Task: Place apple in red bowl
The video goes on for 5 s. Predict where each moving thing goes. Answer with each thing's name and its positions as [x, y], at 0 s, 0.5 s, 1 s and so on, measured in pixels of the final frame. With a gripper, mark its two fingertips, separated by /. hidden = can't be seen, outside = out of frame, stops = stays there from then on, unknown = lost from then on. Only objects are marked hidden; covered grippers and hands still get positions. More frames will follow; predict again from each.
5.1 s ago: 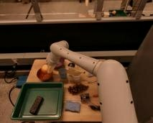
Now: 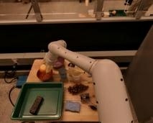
robot's right gripper: [45, 68]/[44, 66] [45, 68]/[44, 66] [45, 68]/[44, 66] [45, 68]/[44, 66] [45, 68]/[44, 67] [46, 70]/[45, 69] [45, 70]/[45, 68] [45, 70]/[44, 69] [44, 71]/[44, 69] [45, 73]/[42, 67] [46, 76]/[41, 63]

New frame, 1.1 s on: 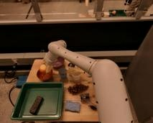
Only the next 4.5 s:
yellow-orange apple: [44, 68] [44, 68] [44, 69] [44, 70] [44, 70] [43, 71] stops
robot's right gripper: [45, 68]/[44, 66] [45, 68]/[44, 66] [45, 68]/[44, 67] [46, 70]/[45, 68] [45, 70]/[45, 69] [45, 70]/[44, 69] [44, 71]/[44, 69] [45, 74]/[42, 66] [46, 76]/[41, 63] [46, 75]/[41, 63]

